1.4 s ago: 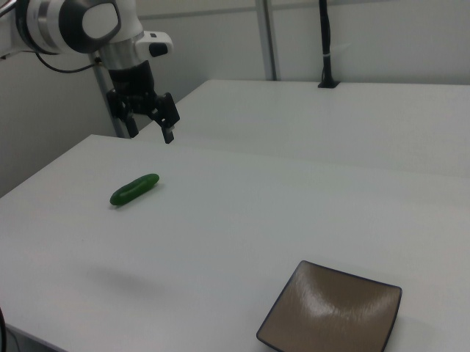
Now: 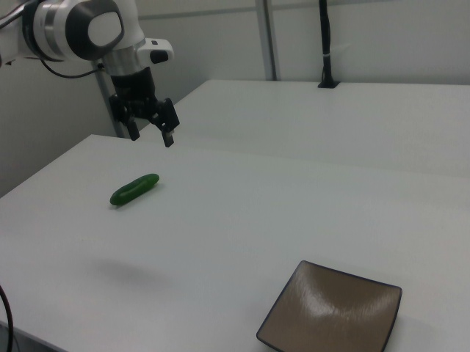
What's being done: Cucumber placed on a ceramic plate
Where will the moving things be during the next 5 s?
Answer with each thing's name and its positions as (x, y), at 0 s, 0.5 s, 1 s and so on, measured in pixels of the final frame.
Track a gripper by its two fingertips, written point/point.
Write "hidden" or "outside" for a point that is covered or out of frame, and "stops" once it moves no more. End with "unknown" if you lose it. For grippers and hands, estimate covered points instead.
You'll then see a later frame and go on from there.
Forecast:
green cucumber: (134, 189) (134, 189) (134, 189) (134, 189) (134, 189) (134, 189) (134, 189) (135, 173) (138, 148) (149, 143) (163, 146)
gripper: (169, 146)/(138, 140) (147, 139)/(125, 128) (139, 156)/(121, 145) (141, 170)/(124, 157) (143, 181)/(124, 171) (145, 190)/(125, 182) (143, 195)/(125, 188) (140, 194)/(130, 191) (144, 158)/(135, 154) (142, 133)/(132, 129) (141, 143)/(125, 140)

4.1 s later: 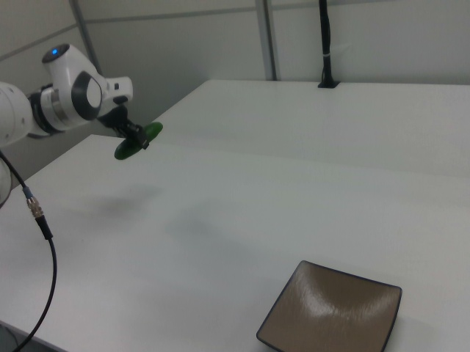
green cucumber: (139, 141) (153, 144) (168, 147) (209, 181) (272, 239) (327, 291) (326, 299) (325, 307) stops
gripper: (146, 148)/(136, 143) (140, 132)/(128, 128) (151, 150)/(135, 147) (237, 179)/(217, 175) (323, 244)/(302, 240) (343, 298)/(322, 294) (355, 297)/(311, 288) (316, 212)/(271, 204) (226, 143)/(188, 134) (168, 141)/(136, 132) (187, 145)/(152, 141)

